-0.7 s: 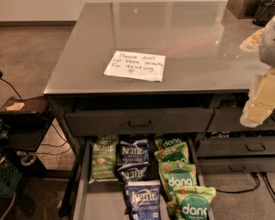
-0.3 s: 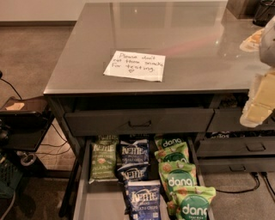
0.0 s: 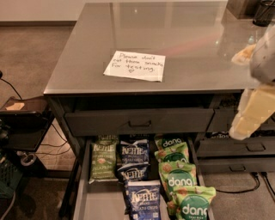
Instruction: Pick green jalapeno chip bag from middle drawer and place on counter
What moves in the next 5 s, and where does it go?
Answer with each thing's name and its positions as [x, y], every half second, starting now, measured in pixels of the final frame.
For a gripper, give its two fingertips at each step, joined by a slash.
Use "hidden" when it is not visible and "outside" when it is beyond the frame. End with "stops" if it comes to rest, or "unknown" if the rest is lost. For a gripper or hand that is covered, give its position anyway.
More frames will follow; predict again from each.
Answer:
robot gripper: [234, 136]/[233, 60] [197, 161]/[206, 90] [166, 177]/[180, 115] [147, 184]/[163, 130] [149, 188]/[163, 133] [135, 194]/[148, 141] [119, 191]/[132, 141] [108, 187]/[121, 139] [108, 188]/[119, 141] [106, 188]/[115, 143] [104, 185]/[111, 142]

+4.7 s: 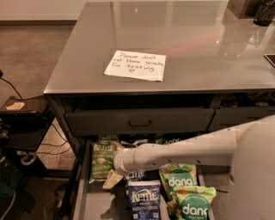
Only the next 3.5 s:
robot gripper: [104, 187]/[113, 143] [104, 184]/[110, 141] [103, 181]/[108, 140] [103, 179]/[106, 141] [103, 177]/[105, 144] [102, 176]/[105, 150] [102, 174]/[104, 157] [101, 177]/[103, 161]

